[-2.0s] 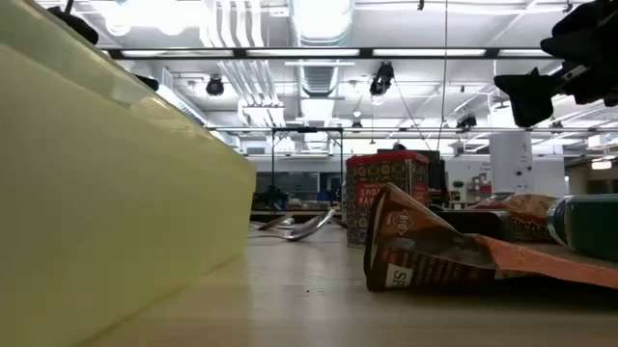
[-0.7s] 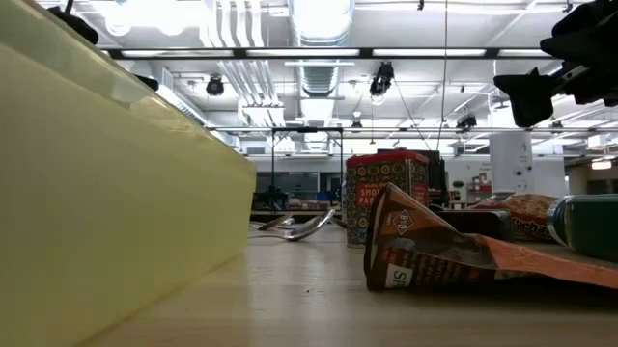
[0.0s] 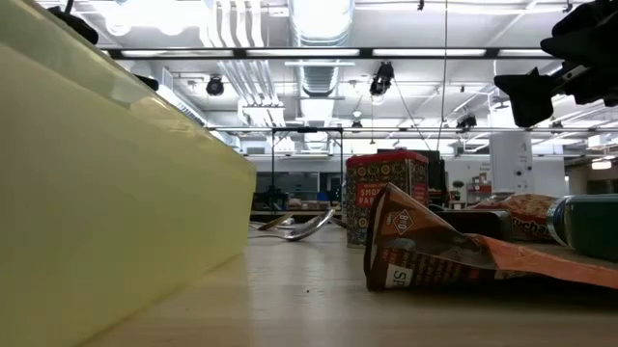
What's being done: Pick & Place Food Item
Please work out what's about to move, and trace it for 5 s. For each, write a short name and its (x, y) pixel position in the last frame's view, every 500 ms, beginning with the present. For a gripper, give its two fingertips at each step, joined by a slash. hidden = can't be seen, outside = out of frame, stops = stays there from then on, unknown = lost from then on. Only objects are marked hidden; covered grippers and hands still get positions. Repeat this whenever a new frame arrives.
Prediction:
robot's right gripper: (540, 48)/(497, 82) (540, 48)/(496, 82) (540, 48)/(496, 82) (540, 48)/(496, 82) (540, 45)/(496, 79) (515, 37)/(484, 69) (503, 90)/(484, 105) (490, 121)/(477, 132) (508, 129)/(472, 141) (501, 167)/(464, 166) (498, 232)/(467, 215)

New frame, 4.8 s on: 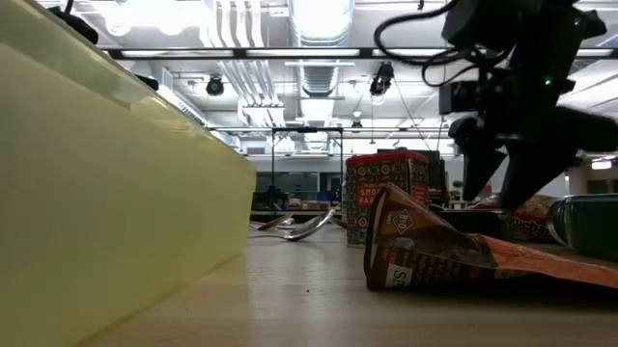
red ramen packet: (521, 217) (521, 217) (522, 216) (520, 212) (483, 175) (408, 124) (321, 78) (239, 45) (182, 65) hidden hidden
robot's right gripper: (499, 217)/(467, 203) (507, 245)/(476, 227) (502, 237)/(489, 230) (496, 234)/(494, 233) (437, 173)/(436, 172) (368, 37)/(368, 38) outside outside (145, 39)/(146, 40) (142, 35)/(156, 49) outside/(204, 17)

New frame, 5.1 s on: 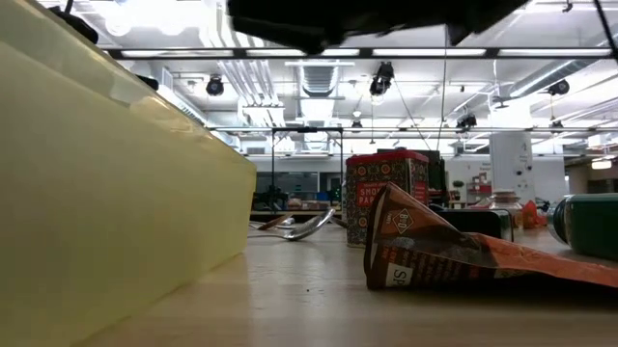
robot's right gripper: (228, 9)/(232, 25) (385, 41)/(378, 59) (506, 92)/(511, 108) (615, 124)/outside outside outside outside outside outside (602, 186)/(603, 186) (482, 65)/(483, 66)

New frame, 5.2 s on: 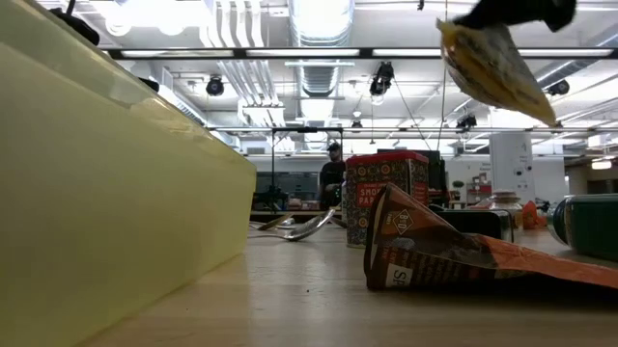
yellow ramen packet: (492, 71) (408, 18) (313, 18) (216, 31) hidden hidden hidden hidden hidden hidden hidden
robot's right gripper: (459, 31)/(459, 31) outside outside outside outside (109, 26)/(110, 28) (118, 67)/(121, 83) (116, 16)/(123, 51) (249, 18)/(249, 35) (414, 69)/(425, 70) (466, 104)/(486, 102)

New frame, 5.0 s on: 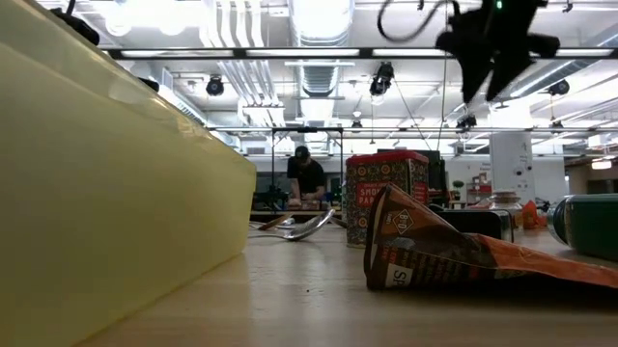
robot's right gripper: (466, 104)/(486, 102) (506, 157)/(529, 150) (510, 189)/(536, 184) (514, 211)/(541, 207) (513, 218)/(539, 215) (510, 220)/(535, 216) (516, 215)/(526, 204) (518, 227)/(526, 214) (506, 223)/(513, 209) (507, 226)/(514, 213) (508, 223)/(511, 218)

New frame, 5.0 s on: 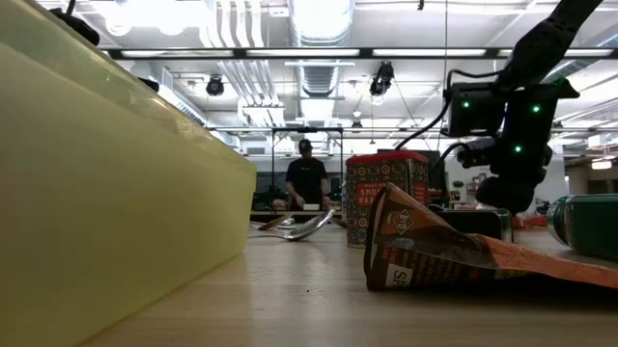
orange ramen packet: (508, 217) (509, 217) (502, 215) (463, 209) (436, 200) (403, 183) (372, 155) (346, 107) (287, 66) (229, 25) (193, 0)
robot's right gripper: (508, 223)/(511, 218) (511, 221)/(511, 221) (502, 215)/(503, 215) (472, 202)/(473, 201) (443, 184)/(443, 184) (412, 162)/(412, 162) (381, 119)/(381, 120) (368, 62)/(368, 62) (350, 3)/(349, 4) outside outside

